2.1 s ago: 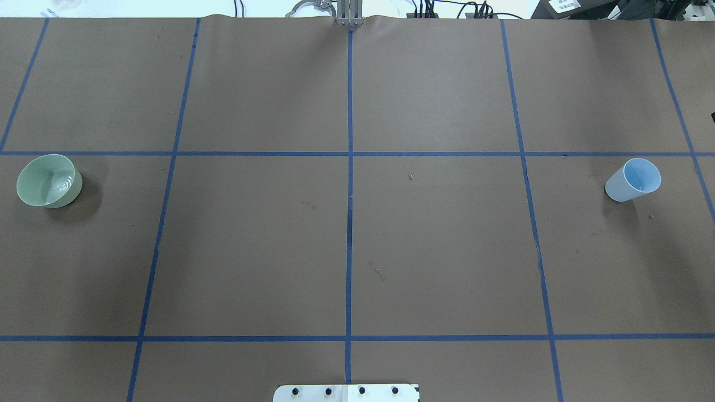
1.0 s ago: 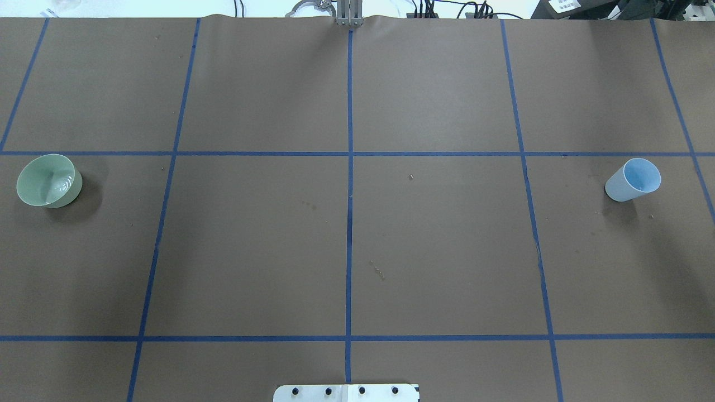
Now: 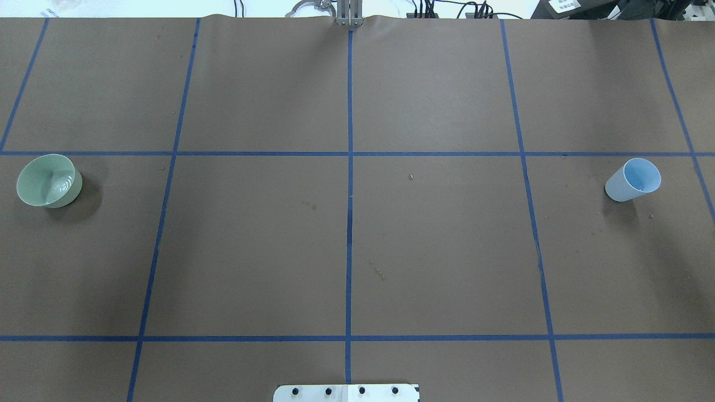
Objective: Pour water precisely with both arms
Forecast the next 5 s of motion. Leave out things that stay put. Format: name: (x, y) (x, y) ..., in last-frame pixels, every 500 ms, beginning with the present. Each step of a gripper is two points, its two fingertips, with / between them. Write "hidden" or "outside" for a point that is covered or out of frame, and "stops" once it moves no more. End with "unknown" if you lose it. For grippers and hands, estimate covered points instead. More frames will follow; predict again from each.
pale green bowl: (49, 181) (49, 181) (49, 181) (49, 181) (51, 181) (66, 180) (134, 156) (230, 172) (329, 191) (342, 200) (346, 206)
robot's left gripper: outside outside outside/(11, 176) outside/(36, 183) (3, 185)/(31, 188) (42, 181)/(45, 181) (106, 161)/(107, 161) (219, 177)/(220, 177) (302, 199)/(303, 199) (314, 207)/(315, 207) (320, 212)/(321, 212)

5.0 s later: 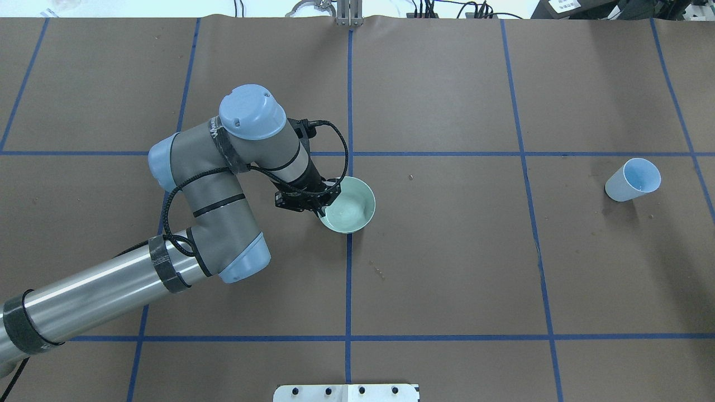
robot's left gripper: (319, 212)/(320, 212) (323, 215)/(324, 215) (322, 219)/(328, 218) (318, 212)/(336, 208) (295, 185)/(333, 176) (249, 186)/(288, 176) (240, 182)/(279, 173) (234, 179)/(273, 170) (232, 178)/(271, 168) stops
robot's right gripper: outside outside outside outside (705, 178)/outside (680, 202)/(708, 185) (682, 213)/(706, 192) (667, 218)/(691, 192) (647, 216)/(670, 190) (632, 212)/(655, 188) (626, 203)/(650, 180)

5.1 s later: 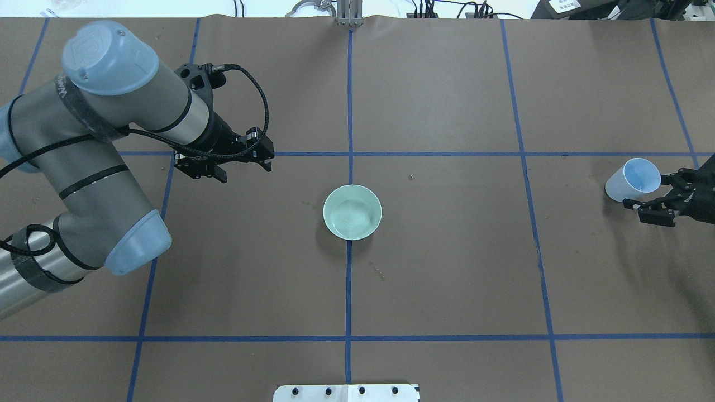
light blue cup: (633, 180) (633, 180) (633, 180) (625, 173) (599, 151) (522, 136) (435, 161) (394, 186) hidden hidden hidden
robot's left gripper: (227, 177)/(267, 167) (225, 177)/(266, 167) (225, 178)/(266, 167) (226, 177)/(266, 167) (220, 170)/(261, 160) (184, 159)/(225, 154) (162, 146)/(202, 142) (143, 139)/(184, 138) (132, 139)/(173, 139) stops
robot's right gripper: (624, 202)/(649, 179) (616, 196)/(641, 174) (614, 193)/(639, 171) (612, 189)/(630, 172) (583, 164)/(604, 148) (504, 151)/(528, 133) (424, 173)/(450, 153) (387, 197)/(414, 175) (370, 211)/(394, 188) (375, 220)/(395, 193) (383, 220)/(398, 191)

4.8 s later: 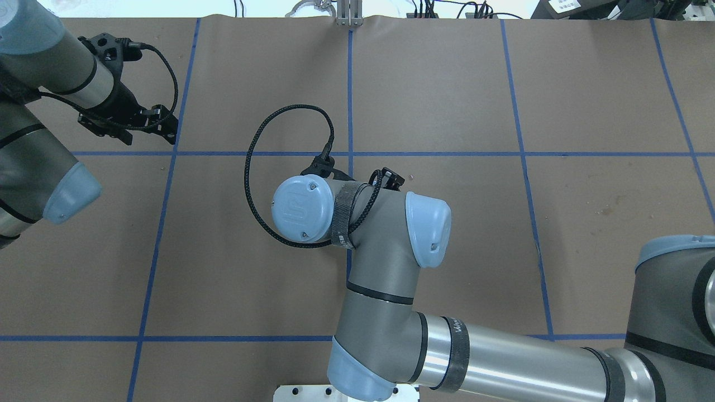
light blue cup: hidden (392, 209) (393, 209) (398, 211) (403, 211) (411, 206) (419, 201) (499, 188) (584, 175) (626, 169) (636, 163)
robot's right gripper: (381, 221)/(398, 192) (385, 220)/(398, 190) (392, 221)/(402, 189) (397, 224)/(405, 193) (390, 226)/(400, 195) (389, 227)/(410, 201) (409, 215)/(440, 198) (491, 189)/(522, 179) (573, 177)/(603, 172) (612, 179)/(639, 174) (617, 169)/(644, 166)

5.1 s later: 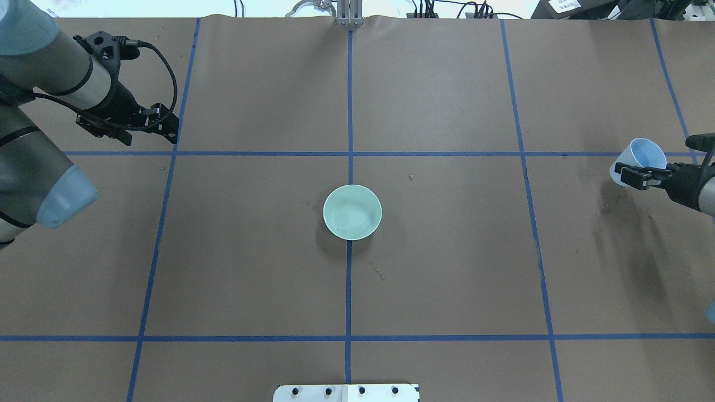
light blue cup: (638, 162) (636, 164) (623, 174) stops
robot's left gripper: (131, 140)/(173, 139) (131, 140)/(173, 139) (130, 140)/(173, 139) (131, 140)/(173, 139) (131, 140)/(173, 139) (132, 140)/(174, 139) (147, 148)/(191, 144) (219, 185)/(262, 180) (277, 205)/(318, 202) (301, 213)/(339, 211) (313, 215)/(336, 214)
robot's right gripper: (618, 166)/(645, 164) (615, 168)/(641, 165) (603, 180)/(629, 174) (603, 183)/(638, 175) (622, 198)/(657, 188) (639, 214)/(671, 203) (661, 218)/(692, 207) (703, 187)/outside outside outside outside

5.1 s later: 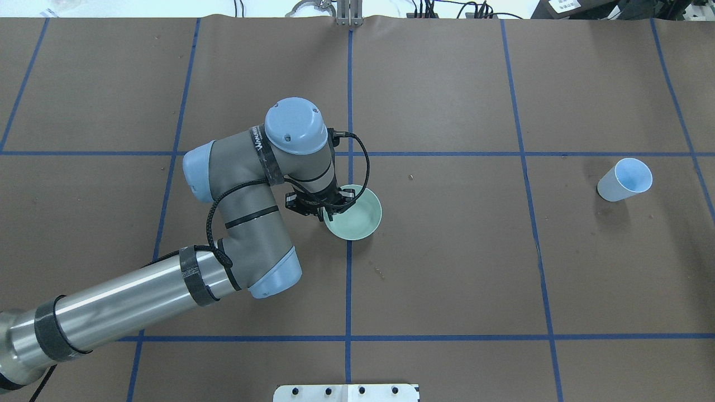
pale green bowl: (352, 212) (353, 199) (260, 190) (171, 190) (99, 197) (48, 203) stops
robot's left gripper: (316, 216)/(333, 215) (324, 205)/(325, 205) (251, 184)/(252, 184) (111, 188)/(112, 188) (28, 191)/(29, 191) (18, 196)/(22, 197) outside/(26, 188) outside outside outside outside

